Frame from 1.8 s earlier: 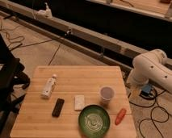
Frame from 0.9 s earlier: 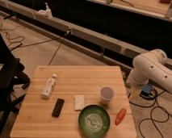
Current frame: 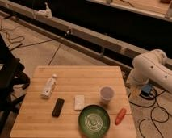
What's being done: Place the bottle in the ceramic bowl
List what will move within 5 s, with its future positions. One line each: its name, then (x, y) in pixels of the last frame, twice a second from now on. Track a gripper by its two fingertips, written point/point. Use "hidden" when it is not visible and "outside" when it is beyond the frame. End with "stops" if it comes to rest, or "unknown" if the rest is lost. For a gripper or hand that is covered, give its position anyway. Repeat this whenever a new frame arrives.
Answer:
robot's right gripper: (132, 98)/(128, 82) (133, 98)/(129, 82) (119, 82)/(113, 68) (91, 83)/(81, 71) (91, 83)/(81, 71) (80, 77)/(70, 66) (66, 75)/(54, 66) (65, 74)/(53, 65) (63, 78)/(51, 68) (62, 83)/(51, 75) (58, 85)/(47, 78)

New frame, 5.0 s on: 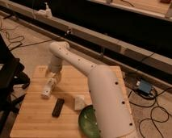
small white bottle: (49, 87) (49, 87) (49, 87) (49, 88) (50, 86) (52, 77) (58, 75) (64, 77) (71, 83) (73, 86) (74, 87)
robot's right gripper: (58, 85)/(47, 78) (56, 87)/(44, 80) (56, 90)/(45, 84) (54, 91)/(46, 87) (51, 87)/(50, 86) (53, 79)/(52, 79) (59, 75)/(58, 74) (66, 77)/(65, 76) (72, 82)/(72, 82) (75, 86)/(74, 85) (75, 86)/(75, 85)

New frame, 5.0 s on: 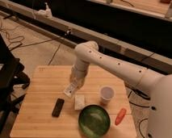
small white bottle: (74, 87) (79, 94) (84, 104) (88, 114) (90, 118) (91, 118) (91, 118) (91, 119) (92, 119) (94, 118) (95, 118)
robot's right gripper: (75, 86)/(75, 85) (81, 92)/(80, 91) (84, 103)/(83, 102) (89, 112)/(88, 111) (94, 118)/(90, 113) (94, 118)/(89, 113) (94, 118)/(89, 113) (94, 119)/(89, 114) (93, 116)/(92, 115) (97, 120)/(90, 112) (104, 125)/(90, 107)

